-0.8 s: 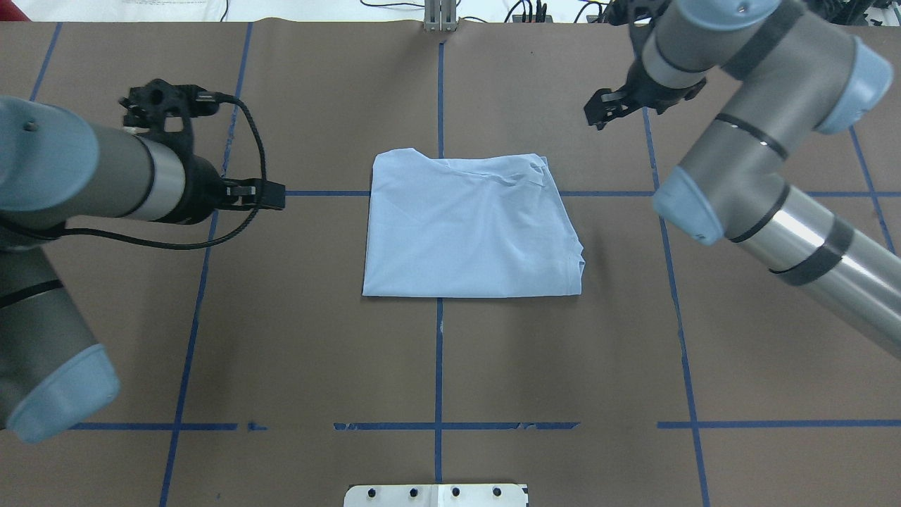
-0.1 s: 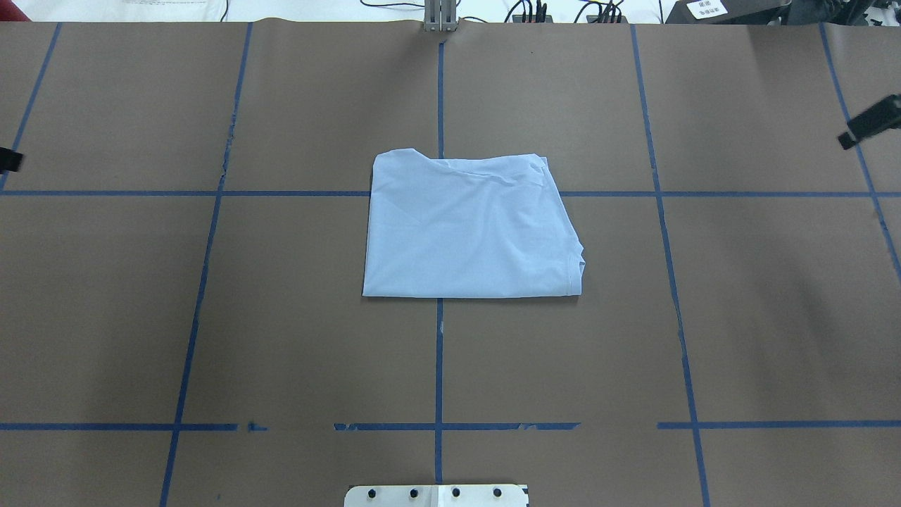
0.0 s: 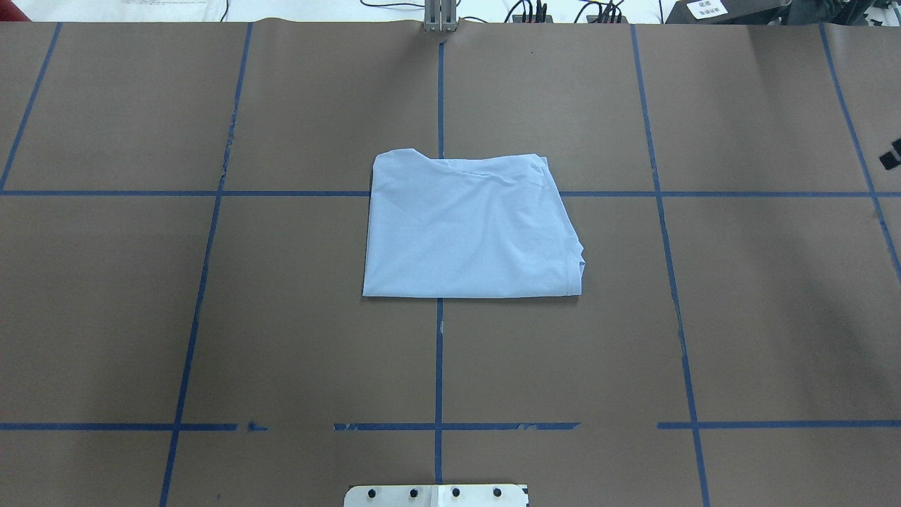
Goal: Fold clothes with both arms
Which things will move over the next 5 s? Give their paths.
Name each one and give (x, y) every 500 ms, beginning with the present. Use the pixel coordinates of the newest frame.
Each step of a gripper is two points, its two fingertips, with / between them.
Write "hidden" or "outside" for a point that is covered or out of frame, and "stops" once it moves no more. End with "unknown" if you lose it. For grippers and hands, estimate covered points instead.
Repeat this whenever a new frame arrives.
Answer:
robot's right gripper: (880, 162)/outside outside outside outside outside outside outside stops

